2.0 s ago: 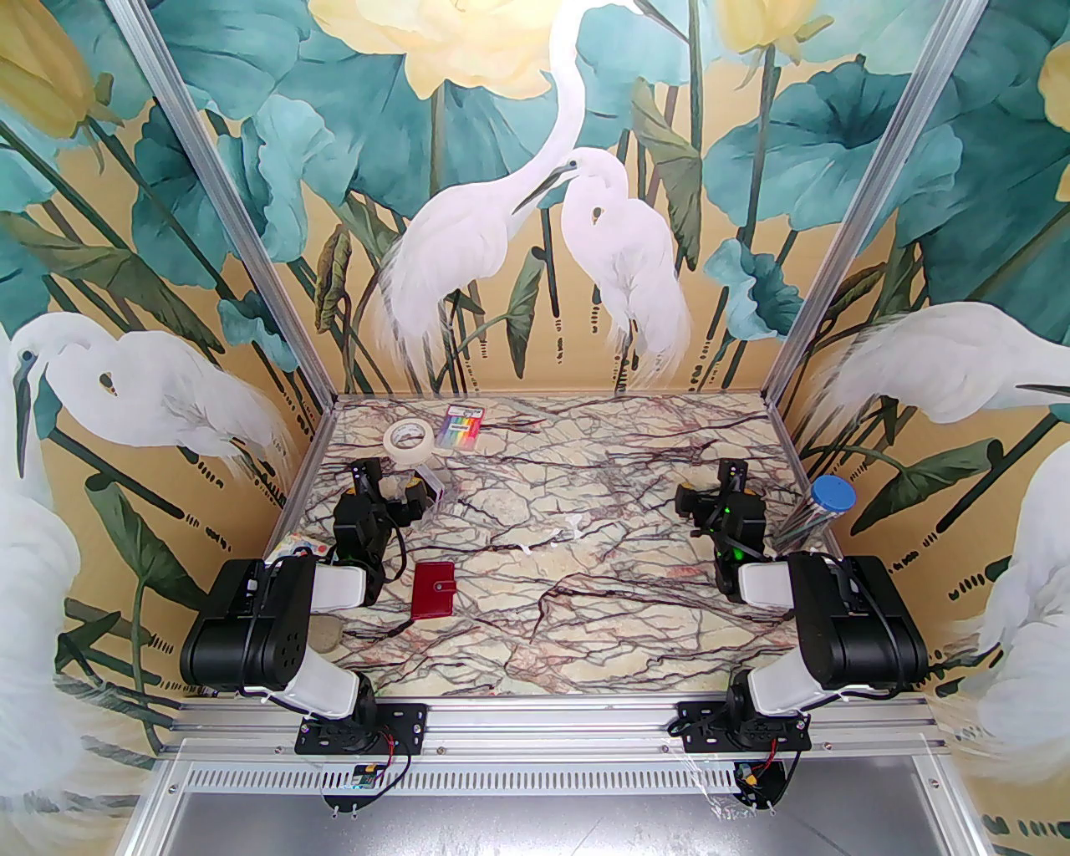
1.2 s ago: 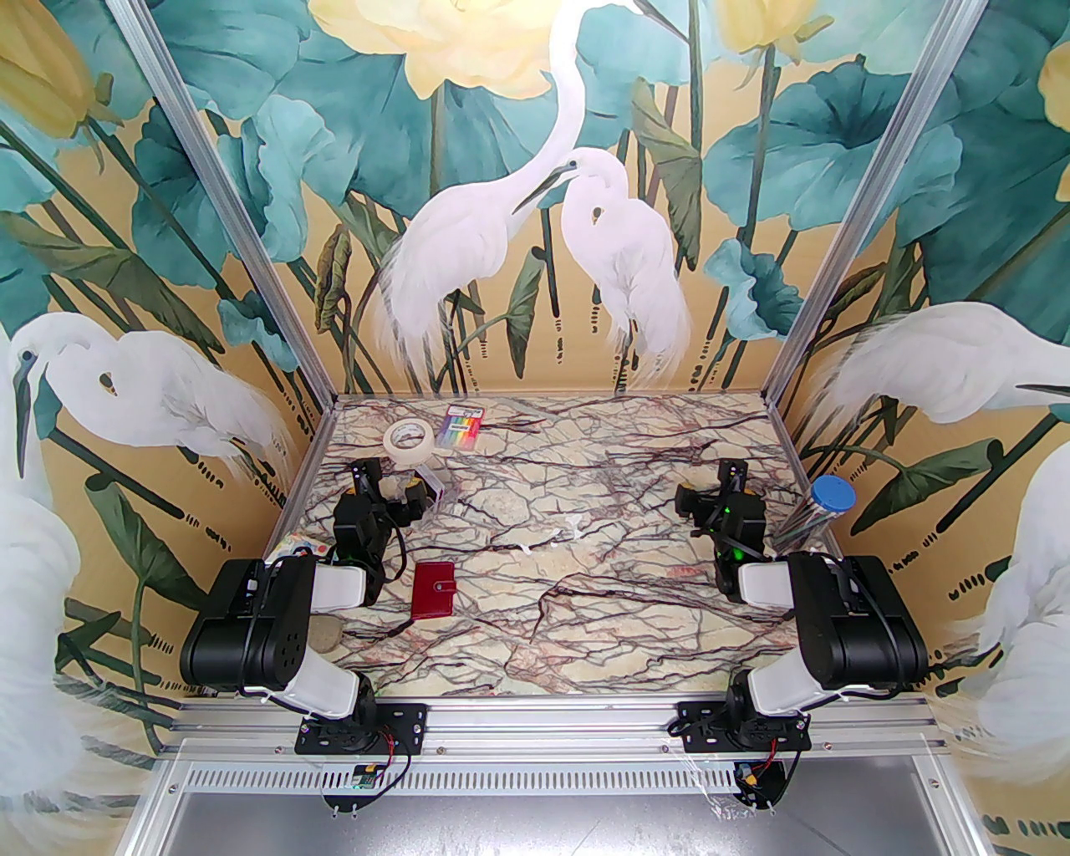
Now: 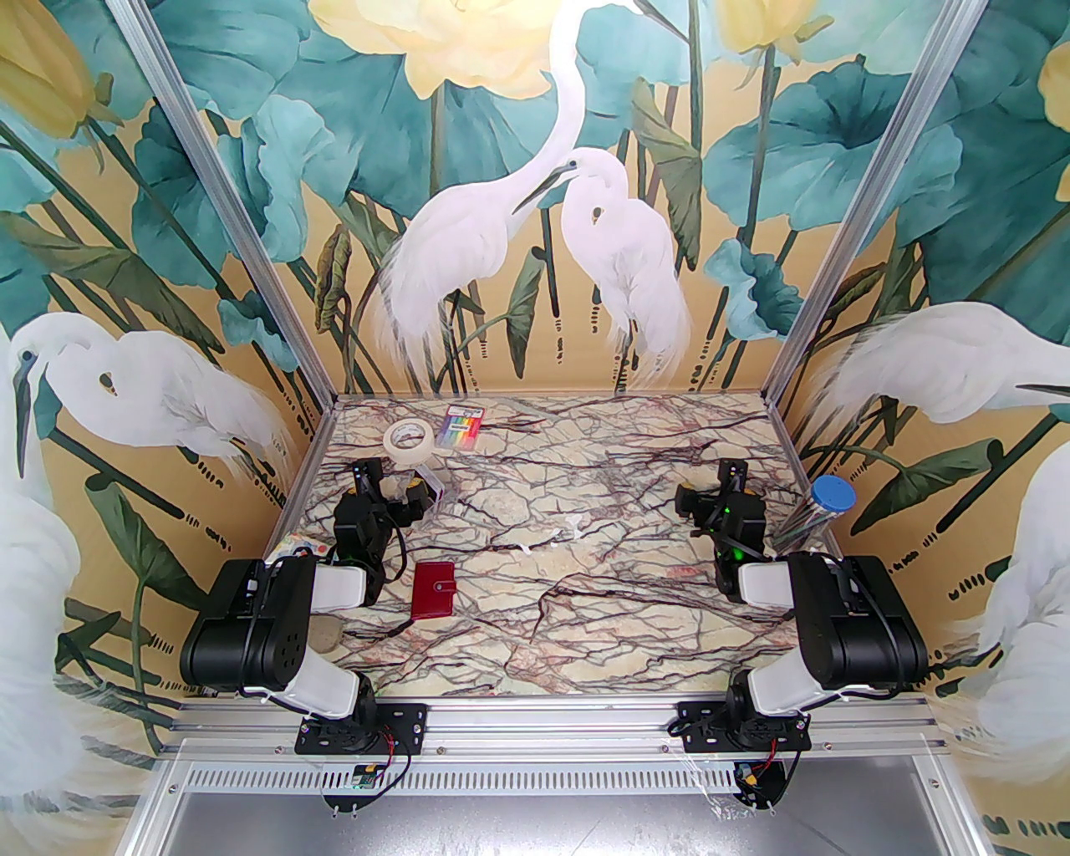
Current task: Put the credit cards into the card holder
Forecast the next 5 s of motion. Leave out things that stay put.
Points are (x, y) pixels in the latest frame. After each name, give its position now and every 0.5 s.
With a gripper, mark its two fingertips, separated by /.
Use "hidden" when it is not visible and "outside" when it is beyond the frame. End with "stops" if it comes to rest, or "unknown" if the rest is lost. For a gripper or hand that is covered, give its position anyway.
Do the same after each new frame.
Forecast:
clear plastic card stand: (433, 490) (433, 490) (433, 490) (433, 490) (433, 490) (433, 490) (433, 490) (432, 489) (441, 497) (541, 498) (644, 507)
black credit card: (425, 488) (425, 488) (425, 488) (425, 488) (425, 488) (425, 488) (425, 488) (425, 486) (443, 490) (544, 495) (646, 505)
left gripper: (425, 487)/(413, 480) (386, 438)/(371, 431) (405, 475)/(393, 465) (412, 494)/(400, 482) (412, 500)/(398, 488) (413, 499)/(400, 487) (414, 498)/(401, 487) (416, 496)/(403, 484) (413, 492)/(400, 480) (416, 510)/(403, 499) (430, 531)/(418, 518)
right gripper: (677, 498)/(684, 485) (682, 485)/(689, 471) (603, 472)/(609, 456) (522, 469)/(526, 453) (455, 474)/(457, 457) (450, 476)/(451, 461) (444, 479)/(446, 466) (447, 480)/(447, 468) (465, 485)/(463, 473) (566, 496)/(566, 482) (665, 519)/(667, 506)

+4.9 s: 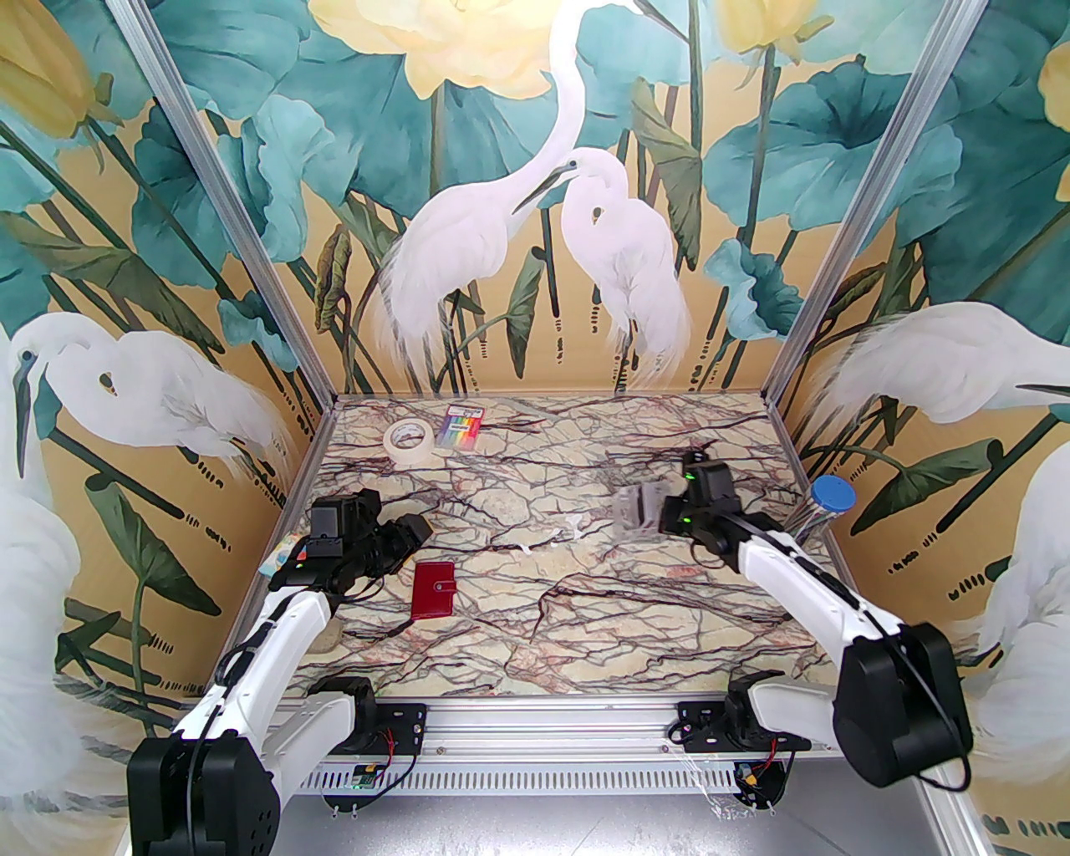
black credit card: (642, 507) (660, 501) (657, 496) (654, 492) (656, 492) (659, 492) (662, 492) hidden hidden hidden hidden
left gripper: (430, 530)/(418, 517) (431, 536)/(419, 522) (433, 537)/(420, 523) (434, 538)/(422, 525) (435, 539)/(423, 525) (435, 540)/(423, 526) (435, 542)/(423, 527) (440, 568)/(431, 553) (435, 573)/(426, 557) (426, 588)/(425, 571) (432, 585)/(430, 572)
right gripper: (662, 520)/(664, 507) (679, 517)/(680, 504) (677, 509)/(678, 497) (674, 503)/(676, 491) (677, 498)/(680, 485) (681, 493)/(685, 478) (685, 488)/(690, 471) (657, 498)/(662, 478) (645, 507)/(654, 487) stops

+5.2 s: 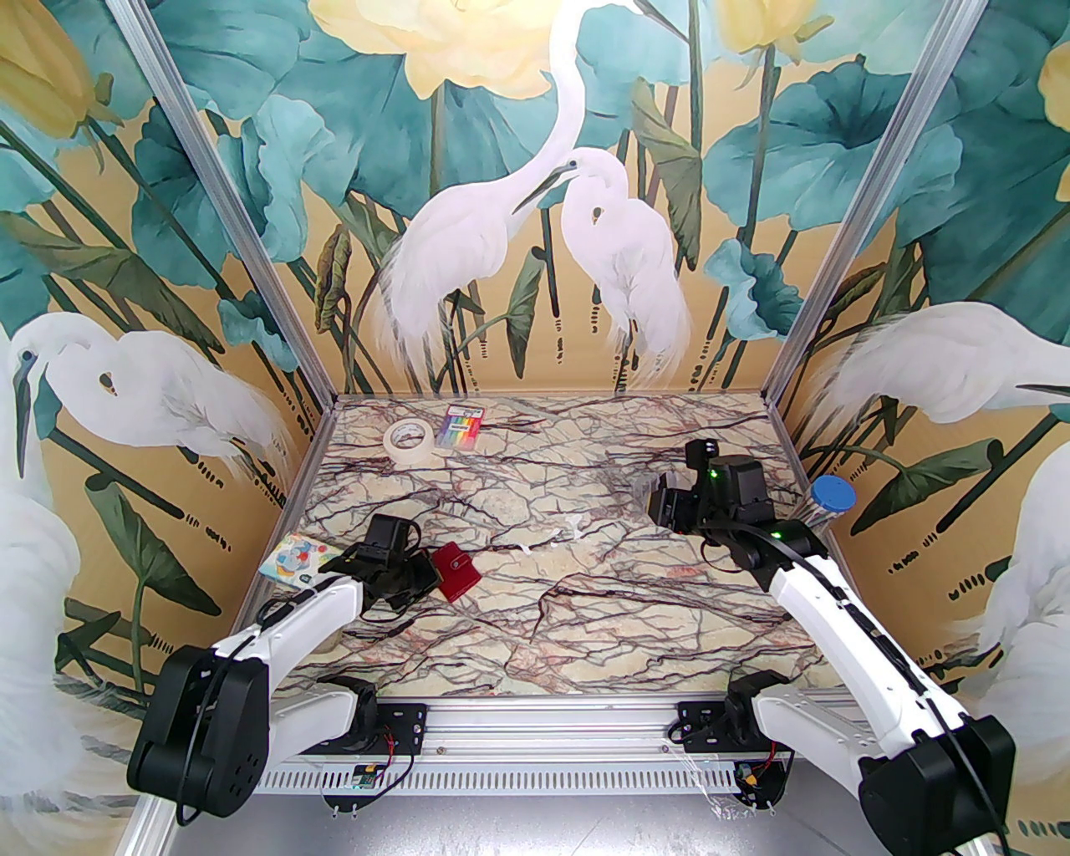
red card holder wallet: (451, 572) (464, 566) (466, 565) (468, 566) (469, 567) (494, 582) (525, 602) (572, 610) stops
left gripper: (438, 580)/(433, 568) (456, 573)/(450, 563) (458, 570)/(453, 560) (456, 571)/(451, 561) (456, 572)/(451, 562) (479, 581)/(476, 571) (508, 594)/(507, 583) (558, 599)/(557, 588) (565, 597)/(563, 587) (562, 600)/(560, 590) (561, 606)/(559, 596)
right gripper: (650, 510)/(657, 488) (621, 519)/(627, 498) (541, 533)/(544, 516) (494, 546)/(494, 531) (484, 558)/(481, 544) (507, 576)/(504, 564) (538, 597)/(537, 585) (578, 615)/(578, 604) (582, 604)/(582, 592) (573, 602)/(573, 591) (572, 605)/(571, 593)

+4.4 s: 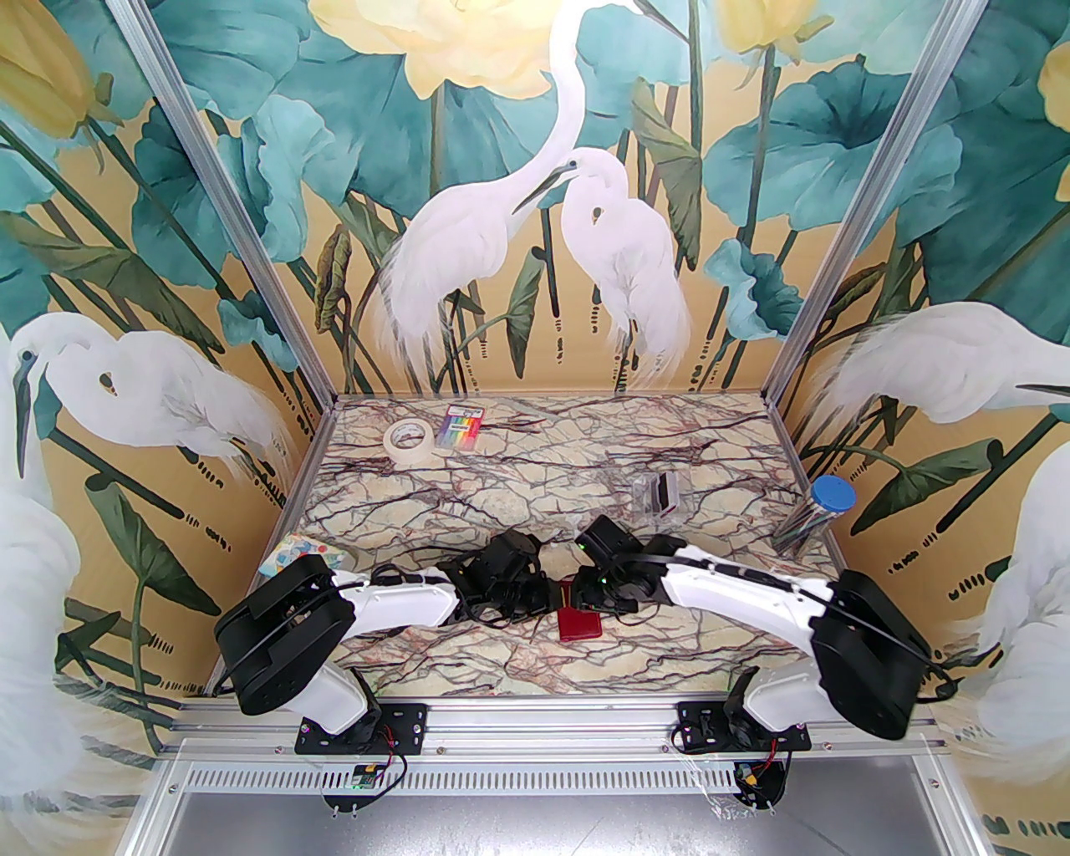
left gripper: (562, 599)/(560, 588) (561, 604)/(559, 594) (560, 610)/(558, 600) (560, 610)/(558, 600) (560, 610)/(558, 600) (560, 610)/(558, 600) (560, 610)/(558, 600) (548, 609)/(547, 595) (531, 596)/(528, 582) (513, 584)/(509, 569) (526, 591)/(522, 577)

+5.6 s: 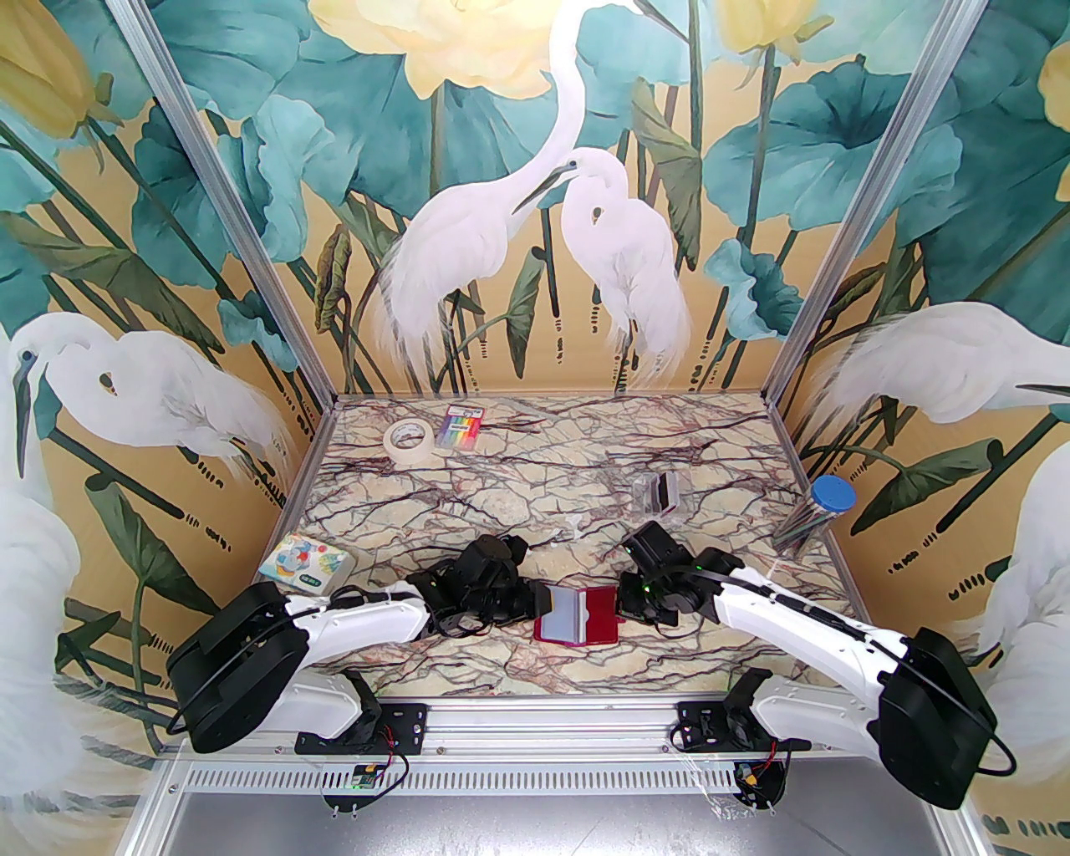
right gripper: (619, 610)/(619, 599) (619, 615)/(619, 603) (619, 617)/(619, 605) (608, 616)/(608, 604) (598, 614)/(598, 603) (591, 609)/(591, 597) (587, 599)/(587, 586) (628, 519)/(634, 511) (647, 493)/(658, 489) (654, 490)/(668, 488) (656, 492)/(668, 491)

